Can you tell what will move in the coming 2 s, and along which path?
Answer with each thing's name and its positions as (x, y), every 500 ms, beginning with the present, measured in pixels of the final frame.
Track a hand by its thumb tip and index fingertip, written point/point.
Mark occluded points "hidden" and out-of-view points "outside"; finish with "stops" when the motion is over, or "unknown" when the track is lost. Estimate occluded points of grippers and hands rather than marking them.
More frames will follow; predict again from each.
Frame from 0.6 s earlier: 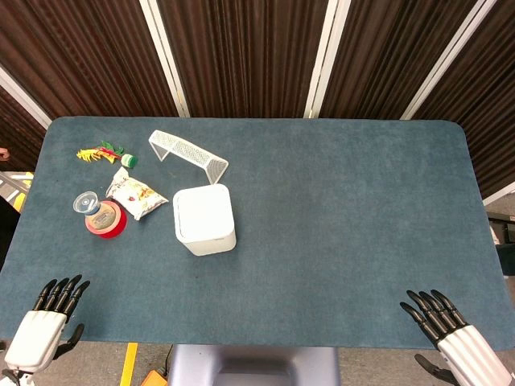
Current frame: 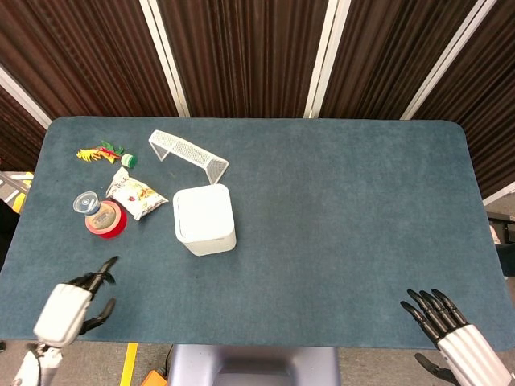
left robot hand: (113, 299)/(117, 257) (173, 281)/(183, 238) (198, 266)/(207, 225) (201, 270)/(212, 227) (200, 271)/(212, 229)

